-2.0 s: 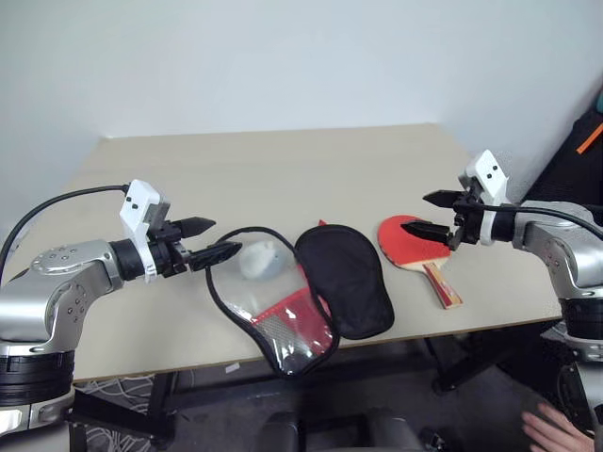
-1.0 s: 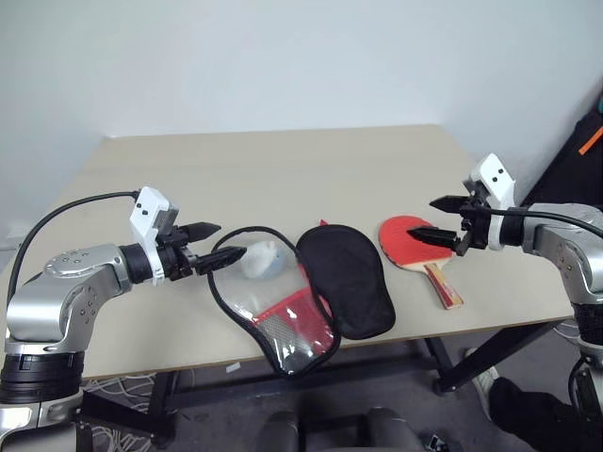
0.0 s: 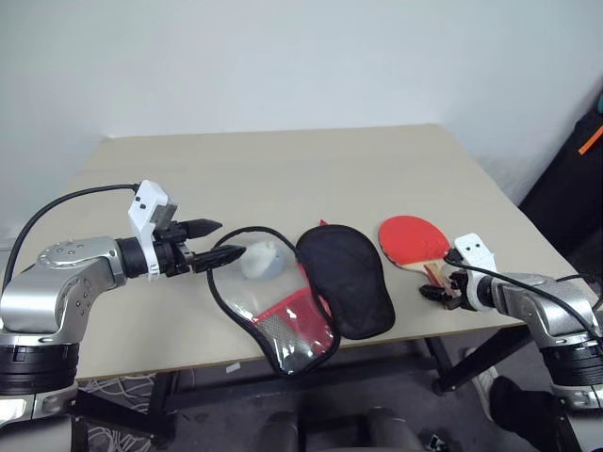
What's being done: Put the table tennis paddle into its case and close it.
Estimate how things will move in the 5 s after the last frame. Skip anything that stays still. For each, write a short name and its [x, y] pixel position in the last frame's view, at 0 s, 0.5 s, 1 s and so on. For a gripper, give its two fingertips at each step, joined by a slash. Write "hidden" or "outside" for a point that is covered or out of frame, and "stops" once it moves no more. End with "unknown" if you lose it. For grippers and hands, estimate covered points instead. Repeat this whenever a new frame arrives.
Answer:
red table tennis paddle: [419, 252] [417, 251] [383, 211] [353, 253] [346, 262] stops
red and black paddle case: [301, 294] [301, 294] [301, 294] [301, 294] [301, 294] [301, 294] [301, 294] [300, 294] [304, 292] [325, 281] [343, 274]
left gripper: [222, 224]/[246, 249] [222, 224]/[246, 249] [224, 224]/[248, 249] [225, 226]/[249, 250] [225, 226]/[249, 250] [225, 226]/[249, 250] [223, 225]/[247, 248] [170, 221]/[196, 242] [203, 243]/[230, 260] [252, 219]/[279, 236] [297, 215]/[325, 231]
right gripper: [443, 273]/[419, 289] [442, 277]/[430, 281] [404, 244]/[392, 247] [381, 280]/[368, 284] [375, 290]/[362, 294] [369, 288]/[356, 293] [367, 277]/[341, 284] [437, 201]/[406, 211] [434, 200]/[402, 211] [440, 194]/[407, 204] [451, 187]/[416, 195]

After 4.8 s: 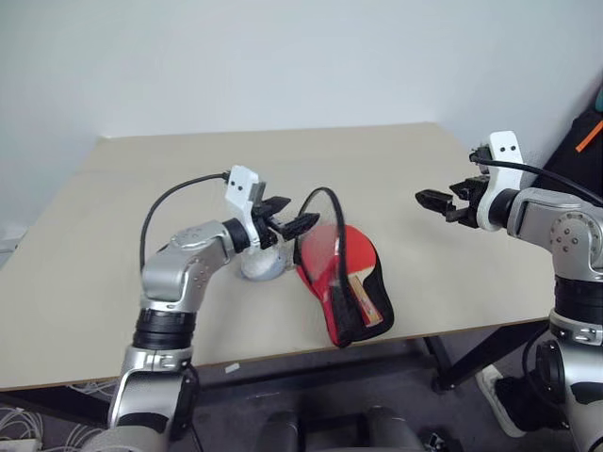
red table tennis paddle: [342, 265] [342, 265] [342, 265] [342, 265] [342, 265] [344, 266] [346, 267] [345, 268] [340, 279] [336, 294] [335, 295]
red and black paddle case: [341, 271] [346, 279] [346, 279] [346, 280] [346, 280] [348, 280] [349, 281] [349, 282] [343, 295] [337, 313] [336, 314]
left gripper: [291, 200]/[319, 216] [306, 238]/[334, 253] [306, 288]/[332, 301] [310, 329]/[334, 337] [334, 319]/[350, 323] [333, 316]/[346, 320] [332, 313]/[342, 317] [330, 312]/[337, 316] [322, 328]/[328, 332] [313, 348]/[321, 352] [312, 320]/[323, 326]
right gripper: [449, 187]/[416, 196] [452, 186]/[417, 193] [449, 189]/[414, 196] [445, 191]/[410, 198] [441, 206]/[417, 233] [439, 203]/[415, 231] [437, 200]/[413, 230] [432, 199]/[409, 230] [425, 201]/[403, 232] [421, 203]/[399, 233] [416, 203]/[393, 233]

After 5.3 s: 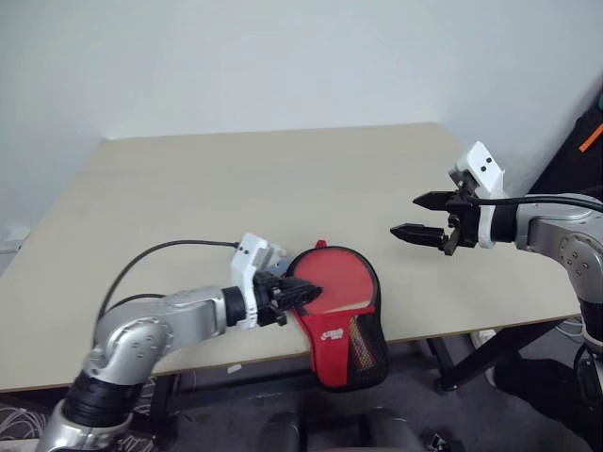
blue and white plush keychain: [266, 262] [266, 262] [266, 262] [266, 262] [265, 262] [265, 262] [262, 259] [259, 245] [256, 247] [258, 252] [261, 250]
left gripper: [312, 283]/[323, 290] [320, 292]/[330, 296] [321, 302]/[330, 305] [322, 310]/[330, 313] [322, 310]/[330, 313] [322, 310]/[330, 313] [323, 308]/[330, 311] [325, 300]/[332, 303] [324, 294]/[332, 296] [324, 289]/[332, 291] [327, 290]/[334, 292]
right gripper: [413, 201]/[390, 230] [371, 209]/[349, 237] [323, 224]/[303, 250] [282, 239]/[265, 265] [275, 246]/[268, 266] [268, 252]/[271, 267] [264, 253]/[269, 261] [263, 238]/[269, 245] [261, 241]/[267, 247] [262, 246]/[268, 252] [266, 244]/[271, 250]

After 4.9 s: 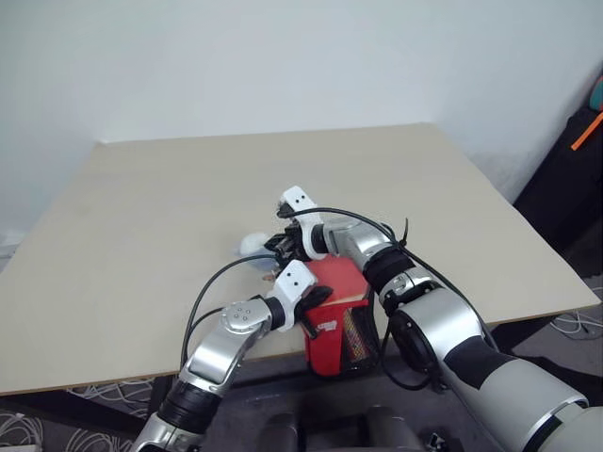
red table tennis paddle: [331, 287] [331, 287] [331, 287] [331, 287] [331, 287] [331, 287] [331, 287] [332, 286] [337, 285] [352, 285] [364, 286]
red and black paddle case: [332, 305] [332, 305] [332, 305] [332, 305] [332, 305] [332, 305] [332, 305] [333, 305] [338, 304] [350, 302] [357, 301]
blue and white plush keychain: [259, 251] [270, 246] [280, 242] [263, 247] [258, 242] [282, 235] [297, 221] [314, 216] [348, 209] [388, 213] [406, 217]
left gripper: [326, 289]/[334, 291] [330, 293]/[337, 296] [330, 294]/[337, 297] [330, 294]/[337, 297] [330, 294]/[337, 297] [330, 294]/[337, 297] [330, 294]/[337, 297] [331, 293]/[339, 296] [333, 292]/[341, 295] stops
right gripper: [264, 245]/[269, 251] [274, 239]/[279, 246] [285, 234]/[284, 242] [269, 239]/[272, 246] [263, 235]/[266, 241] [285, 227]/[280, 235] [298, 216]/[289, 226] [311, 212]/[302, 224] [347, 207]/[338, 218] [390, 209]/[382, 219] [414, 212]/[409, 225]

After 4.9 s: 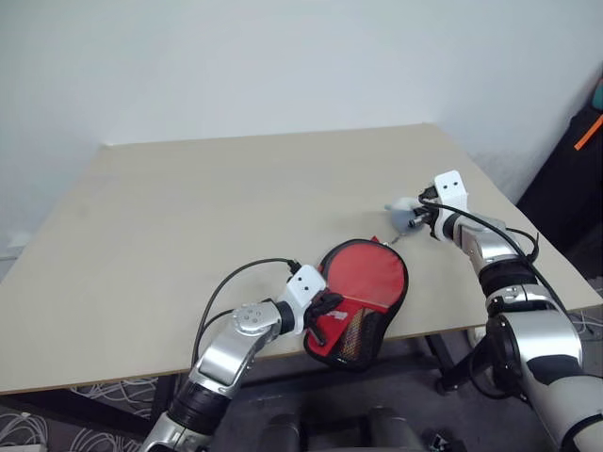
red table tennis paddle: [364, 286] [364, 286] [364, 286] [367, 287] [367, 287] [367, 287] [367, 287] [367, 287] [368, 287] [372, 288] [376, 289]
blue and white plush keychain: [407, 216] [403, 222] [407, 229] [420, 238] [421, 239] [421, 240] [425, 243] [428, 244] [431, 243] [435, 244] [454, 261]
left gripper: [336, 295]/[344, 298] [342, 281]/[351, 284] [350, 274]/[358, 278] [352, 282]/[361, 286] [351, 281]/[359, 284] [351, 281]/[360, 284] [351, 281]/[360, 284] [351, 281]/[360, 284] [354, 280]/[363, 284] [359, 278]/[367, 282] [362, 278]/[370, 282]
right gripper: [415, 211]/[410, 223] [409, 218]/[405, 230] [413, 227]/[408, 238] [428, 236]/[425, 247] [443, 211]/[413, 225] [439, 219]/[412, 231] [437, 230]/[410, 248] [435, 236]/[415, 250] [435, 237]/[420, 247] [439, 240]/[425, 249] [458, 258]/[445, 266]

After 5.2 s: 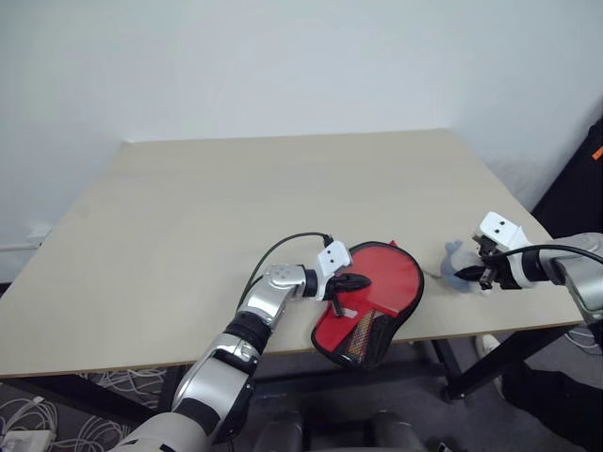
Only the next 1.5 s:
blue and white plush keychain: [463, 268] [453, 294] [432, 335] [387, 374]
right gripper: [466, 266]/[454, 274] [463, 287]/[446, 301] [442, 329]/[424, 346] [399, 370]/[382, 389]

